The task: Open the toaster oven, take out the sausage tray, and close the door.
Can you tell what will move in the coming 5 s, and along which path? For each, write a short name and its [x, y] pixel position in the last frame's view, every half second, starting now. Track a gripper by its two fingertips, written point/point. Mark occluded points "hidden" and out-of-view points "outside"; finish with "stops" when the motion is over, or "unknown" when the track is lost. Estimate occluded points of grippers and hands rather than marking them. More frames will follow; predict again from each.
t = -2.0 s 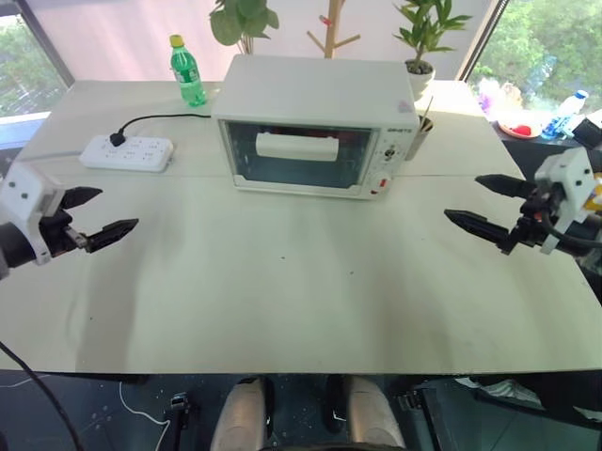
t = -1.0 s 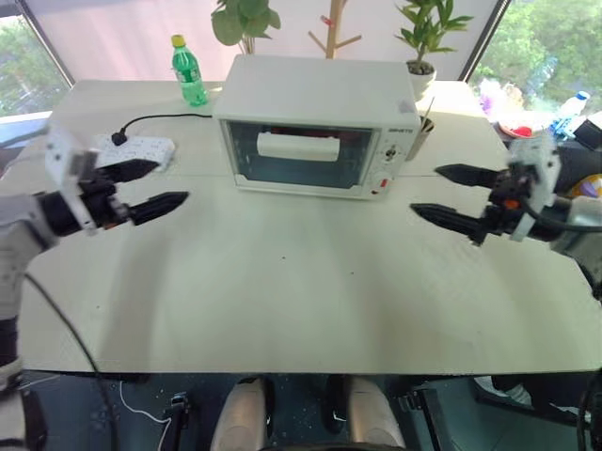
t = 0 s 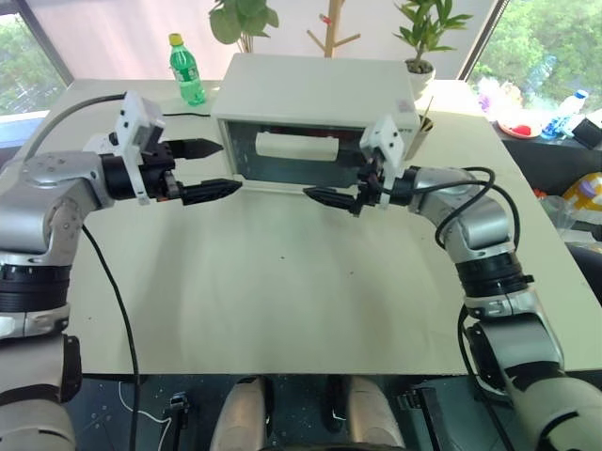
glass oven door with white handle: [297, 157] [292, 170] [293, 181] [296, 193] [296, 215] [289, 225] [293, 222] [287, 223] stops
left gripper: [243, 184]/[224, 148] [249, 158]/[229, 129] [254, 154]/[247, 147] [253, 172]/[250, 166] [251, 213]/[249, 209] [259, 234]/[255, 218] [253, 186]/[230, 158] [255, 192]/[230, 164] [257, 192]/[232, 164] [253, 188]/[229, 164] [252, 180]/[230, 156]
right gripper: [303, 191]/[327, 156] [293, 213]/[321, 178] [297, 228]/[322, 195] [330, 236]/[353, 204] [379, 230]/[401, 193] [370, 205]/[398, 172] [309, 185]/[341, 160] [293, 169]/[310, 150] [287, 166]/[295, 148] [284, 163]/[289, 143] [286, 152]/[288, 144]

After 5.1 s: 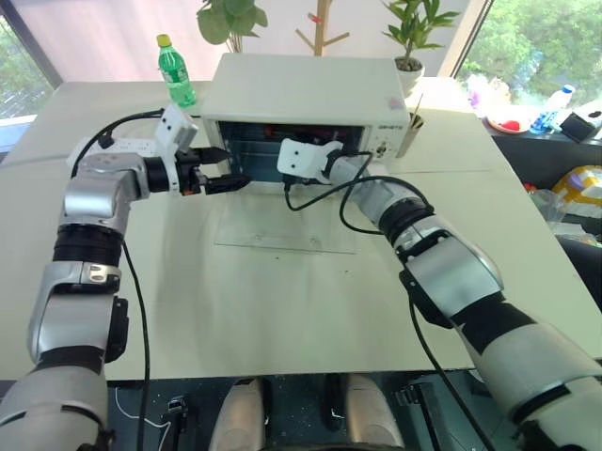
metal baking tray: [291, 130] [290, 130] [291, 132] [293, 137] [290, 137] [286, 136] [285, 134] [285, 136] [289, 143] [293, 179] [301, 206]
orange-red sausage: [270, 124] [269, 124] [271, 128] [270, 135] [268, 135] [265, 134] [263, 132] [264, 133] [266, 139] [272, 176] [278, 206]
dark red sausage: [321, 134] [320, 134] [321, 139] [322, 148] [319, 148] [317, 146] [315, 145] [315, 146] [317, 155] [328, 188] [337, 211]
left gripper: [252, 179]/[230, 154] [251, 179]/[230, 154] [252, 176]/[232, 153] [250, 175]/[233, 151] [250, 172]/[233, 148] [250, 170]/[233, 146] [249, 168]/[232, 144] [249, 165]/[232, 142] [256, 163]/[236, 142] [255, 168]/[236, 144] [236, 182]/[221, 167]
right gripper: [287, 150]/[288, 144] [285, 149]/[286, 144] [287, 150]/[288, 145] [289, 162]/[290, 156] [282, 164]/[284, 152] [273, 168]/[276, 147] [270, 165]/[273, 144] [273, 155]/[275, 150] [274, 165]/[275, 160] [287, 203]/[285, 197] [301, 233]/[297, 225]

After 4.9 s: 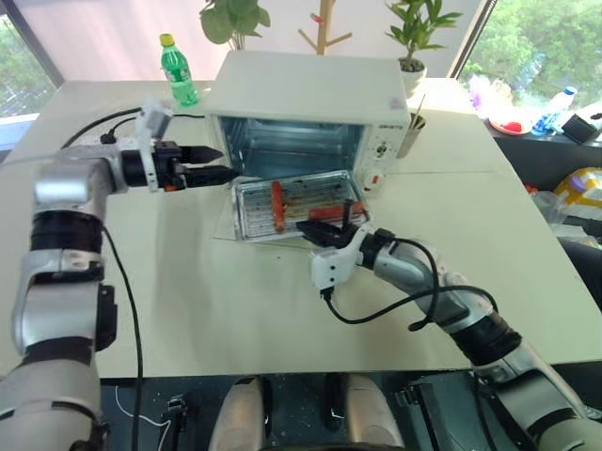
glass oven door with white handle: [283, 218] [287, 217] [284, 218] [288, 217] [294, 217] [293, 219] [292, 219] [289, 217] [300, 152] stops
metal baking tray: [300, 206] [304, 209] [296, 222] [302, 226] [294, 238] [253, 256] [152, 256] [123, 260] [161, 269] [232, 276] [289, 264]
orange-red sausage: [277, 206] [279, 209] [274, 222] [281, 230] [279, 245] [243, 265] [156, 266] [127, 272] [161, 279] [225, 283] [275, 271]
dark red sausage: [336, 210] [340, 212] [337, 219] [343, 224] [335, 234] [295, 241] [213, 230] [185, 235] [219, 250] [281, 275] [330, 289]
left gripper: [241, 174]/[224, 154] [216, 212]/[211, 217] [258, 221]/[251, 231] [259, 232]/[254, 240] [255, 247]/[250, 255] [215, 272]/[213, 283] [124, 285]/[127, 295] [97, 294]/[100, 303] [130, 296]/[130, 306] [194, 287]/[189, 296] [248, 258]/[241, 264]
right gripper: [300, 232]/[296, 225] [306, 236]/[301, 228] [302, 247]/[299, 240] [309, 255]/[305, 242] [325, 268]/[325, 230] [386, 259]/[399, 224] [360, 259]/[374, 231] [338, 249]/[353, 221] [345, 216]/[364, 189] [363, 263]/[378, 232] [392, 290]/[409, 259]

